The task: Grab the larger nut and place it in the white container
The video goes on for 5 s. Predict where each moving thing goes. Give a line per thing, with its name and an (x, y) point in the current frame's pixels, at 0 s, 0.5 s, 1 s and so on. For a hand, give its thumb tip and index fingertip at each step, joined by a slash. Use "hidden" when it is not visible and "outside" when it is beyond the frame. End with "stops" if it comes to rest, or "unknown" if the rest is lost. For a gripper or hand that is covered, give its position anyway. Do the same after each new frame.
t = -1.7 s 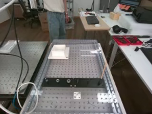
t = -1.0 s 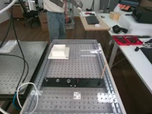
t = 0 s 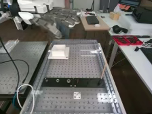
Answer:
white and gray robot hand: (64, 15)/(80, 11) (61, 34)/(74, 32) (59, 49)/(67, 52) (56, 56)/(62, 66) (57, 63)/(57, 72) (58, 67)/(57, 76) (59, 71)/(58, 79) (59, 75)/(58, 82) (59, 76)/(58, 82) (59, 77)/(58, 83) (58, 78)/(58, 83)
human hand in black glove on the left: outside outside (56, 1)/(56, 2) (55, 4)/(56, 6) (55, 7)/(57, 9) (55, 8)/(56, 11) (55, 10)/(55, 13) (55, 11)/(55, 14) (56, 12)/(55, 15) stops

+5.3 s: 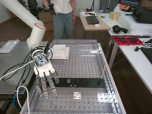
white and gray robot hand: (58, 78)/(57, 83) (57, 79)/(57, 84) (58, 79)/(57, 84) (58, 79)/(58, 84) (58, 79)/(58, 83) (59, 78)/(59, 83) (65, 70)/(66, 73) (72, 56)/(74, 58) (70, 48)/(73, 49) (66, 44)/(69, 43) (63, 42)/(65, 42)
human hand in black glove on the left: (57, 13)/(56, 15) (56, 13)/(56, 16) (56, 13)/(56, 15) (57, 13)/(56, 15) (57, 13)/(56, 15) (57, 12)/(56, 14) (58, 9)/(58, 11) (60, 5)/(60, 6) (58, 5)/(59, 6) (57, 5)/(58, 6) (57, 6)/(58, 7)
bare human hand on the right: (73, 22)/(74, 24) (73, 22)/(74, 24) (73, 22)/(73, 24) (73, 22)/(74, 24) (73, 22)/(74, 24) (73, 22)/(74, 24) (72, 22)/(73, 24) (71, 22)/(72, 24) (67, 21)/(68, 24) (63, 21)/(65, 23) (60, 21)/(62, 24)

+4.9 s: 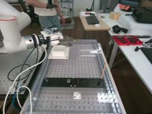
white and gray robot hand: (63, 41)/(66, 41) (62, 43)/(65, 43) (61, 46)/(66, 44) (64, 33)/(73, 30) (68, 23)/(82, 18) (71, 14)/(90, 7) (72, 13)/(93, 7) (74, 16)/(94, 10) (75, 18)/(95, 13) (75, 18)/(95, 13) (74, 17)/(94, 12)
bare human hand on the right: (61, 22)/(63, 24) (58, 21)/(59, 23) (57, 21)/(58, 23) (62, 19)/(64, 21) (73, 14)/(75, 16) outside outside outside outside outside outside

